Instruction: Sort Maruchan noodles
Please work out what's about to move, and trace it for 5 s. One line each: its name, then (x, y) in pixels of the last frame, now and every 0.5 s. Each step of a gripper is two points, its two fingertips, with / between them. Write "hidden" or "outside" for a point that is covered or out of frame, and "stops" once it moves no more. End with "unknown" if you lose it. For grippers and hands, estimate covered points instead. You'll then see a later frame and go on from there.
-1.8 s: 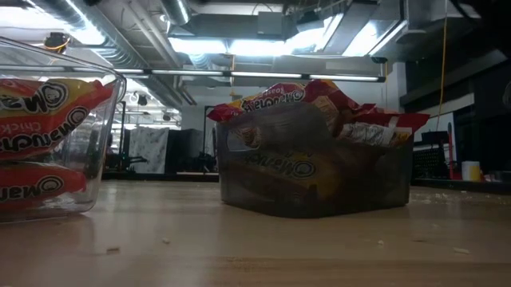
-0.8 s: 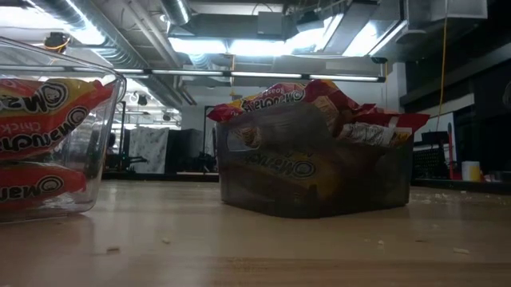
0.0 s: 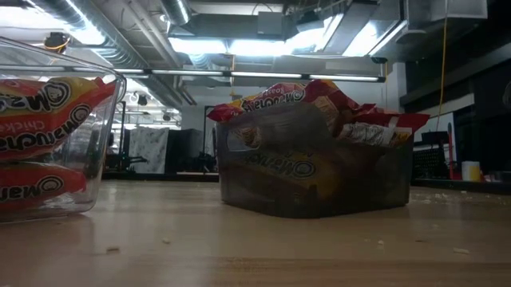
robot's right gripper: outside outside (279, 107)/(280, 103) (281, 144)/(298, 144) (283, 172)/(301, 172) (286, 177)/(289, 177) (265, 149)/(265, 149) (203, 90)/(203, 91) outside outside outside

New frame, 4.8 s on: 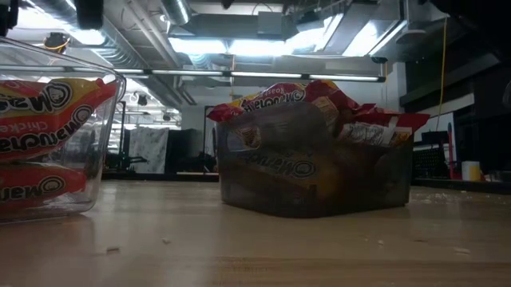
clear plastic bin: (54, 132) (54, 132) (54, 132) (62, 134) (70, 136) stops
orange and yellow chicken ramen packet: (46, 115) (46, 115) (46, 115) (55, 124) (64, 132) stops
orange chicken ramen packet: (35, 185) (35, 185) (35, 185) (45, 186) (55, 186) stops
orange and cream ramen packet: hidden hidden hidden hidden (18, 79) (19, 82) (19, 90) stops
robot's left gripper: outside outside outside outside outside outside outside outside outside outside (103, 30)/(102, 21)
robot's right gripper: outside outside outside outside outside (35, 27)/(56, 41) outside outside outside outside outside

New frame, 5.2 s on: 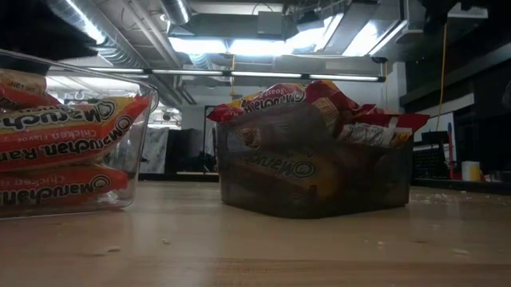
robot's left gripper: (98, 47)/(97, 38) (83, 42)/(80, 29) outside outside (85, 18)/(72, 6) (95, 29)/(83, 19) stops
robot's right gripper: outside outside outside outside (415, 10)/(399, 32) (419, 11)/(401, 30) (415, 26)/(399, 44) (414, 51)/(399, 67) (415, 58)/(399, 74) stops

